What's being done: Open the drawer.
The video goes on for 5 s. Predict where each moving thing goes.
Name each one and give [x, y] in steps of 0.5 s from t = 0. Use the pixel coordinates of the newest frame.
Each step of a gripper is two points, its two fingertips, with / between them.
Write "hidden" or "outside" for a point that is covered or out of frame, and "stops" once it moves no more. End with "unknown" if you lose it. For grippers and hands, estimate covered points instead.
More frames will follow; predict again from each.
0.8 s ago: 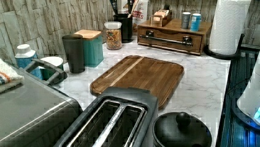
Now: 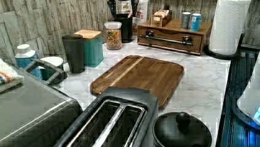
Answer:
gripper: [115, 19]/[134, 17] [129, 21]/[143, 21] [142, 21]/[153, 19] [149, 24]/[159, 19] [151, 30]/[159, 24] [152, 35]/[159, 28] [153, 37]/[160, 31] [154, 40]/[161, 33] [155, 44]/[162, 36] [157, 50]/[163, 42] [158, 52]/[164, 43]

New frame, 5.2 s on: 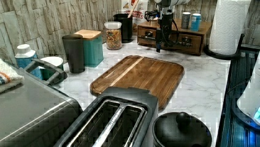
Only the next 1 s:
wooden drawer with metal handle: [172, 38] [169, 40] [163, 45]
gripper: [158, 52]/[165, 44] [153, 55]/[160, 46] [142, 63]/[151, 53]

